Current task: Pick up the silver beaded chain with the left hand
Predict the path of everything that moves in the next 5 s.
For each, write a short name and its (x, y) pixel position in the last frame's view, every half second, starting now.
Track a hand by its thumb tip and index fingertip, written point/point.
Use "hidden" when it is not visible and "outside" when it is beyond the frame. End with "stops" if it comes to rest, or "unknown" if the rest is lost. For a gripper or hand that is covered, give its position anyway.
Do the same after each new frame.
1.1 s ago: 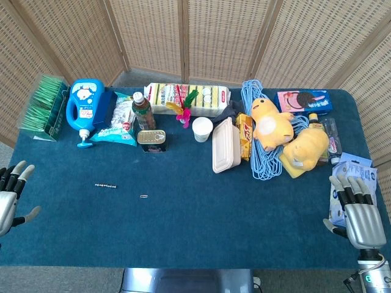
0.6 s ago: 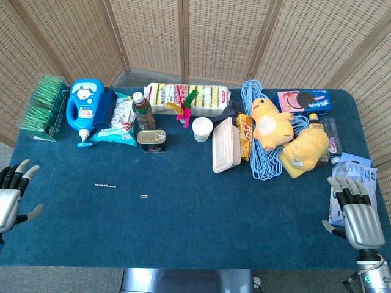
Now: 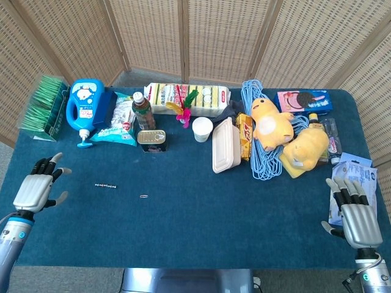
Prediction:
left hand: (66, 193)/(71, 172) (81, 187)/(86, 170) (90, 190)/(94, 178) (95, 188)/(98, 178) (97, 187)/(98, 181) (95, 187)/(97, 181) (96, 187)/(98, 181) stops

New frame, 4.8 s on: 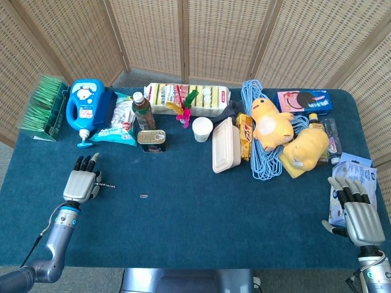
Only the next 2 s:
silver beaded chain: (104, 185) (104, 183) (105, 180) (109, 179) (113, 181)
left hand: (98, 186)/(99, 182) (97, 184)/(98, 180) (97, 181)/(98, 177) (101, 180)/(103, 176) (106, 182)/(107, 178)

